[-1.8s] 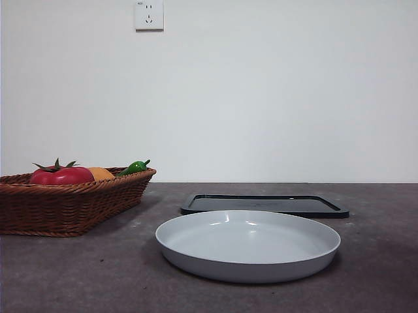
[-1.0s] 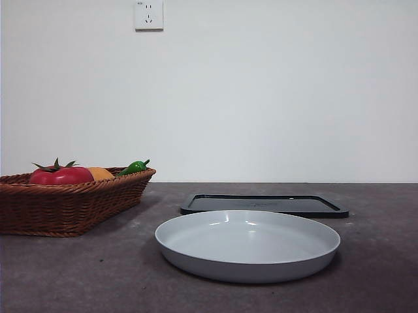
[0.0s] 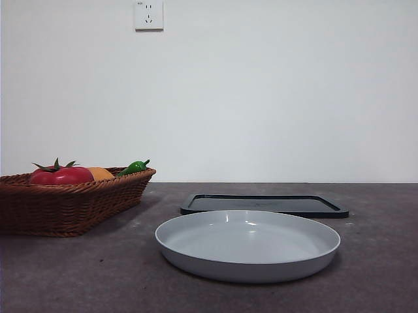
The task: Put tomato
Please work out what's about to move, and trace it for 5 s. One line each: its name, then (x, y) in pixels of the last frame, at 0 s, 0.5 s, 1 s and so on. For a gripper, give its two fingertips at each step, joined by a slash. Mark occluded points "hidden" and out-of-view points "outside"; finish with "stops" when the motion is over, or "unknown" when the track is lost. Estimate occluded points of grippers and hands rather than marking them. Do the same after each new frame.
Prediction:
red tomato: (62, 192) (62, 192) (62, 192) (62, 192) (62, 192) (62, 192) (62, 192) (62, 192) (60, 192) (58, 192) (74, 153)
left gripper: outside outside outside outside outside (14, 96)/(64, 75) (38, 142)/(85, 132) (45, 169)/(92, 166) (47, 180)/(94, 180) (48, 180)/(92, 182) (61, 141)/(104, 144)

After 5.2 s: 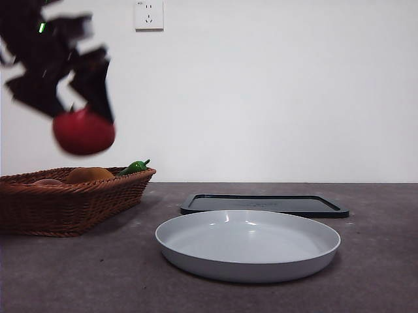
red tomato: (84, 130) (160, 91) (211, 123) (230, 191) (240, 214) (245, 213) (242, 212) stops
left gripper: (68, 118)/(112, 122) (143, 81)/(188, 76) (195, 110)/(242, 107) (217, 174)/(263, 179) (222, 182)/(269, 187) (210, 144)/(257, 134) (185, 96)/(231, 74) outside outside outside outside
right gripper: outside outside outside outside outside outside outside outside (385, 0)/(409, 13) (327, 2)/(363, 53) (246, 103)/(289, 130)

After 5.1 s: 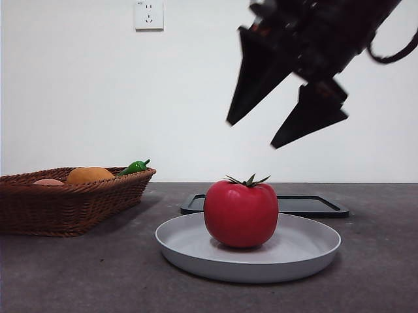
red tomato: (241, 214) (243, 213) (243, 213) (241, 179) (246, 148) (255, 177) (255, 187) stops
right gripper: (229, 123)/(274, 146) (213, 181)/(262, 187) (210, 209)/(266, 208) (212, 183)/(261, 178) (223, 151)/(266, 150) (234, 173)/(274, 172) (234, 170)/(276, 172) (265, 47)/(310, 62) outside outside outside

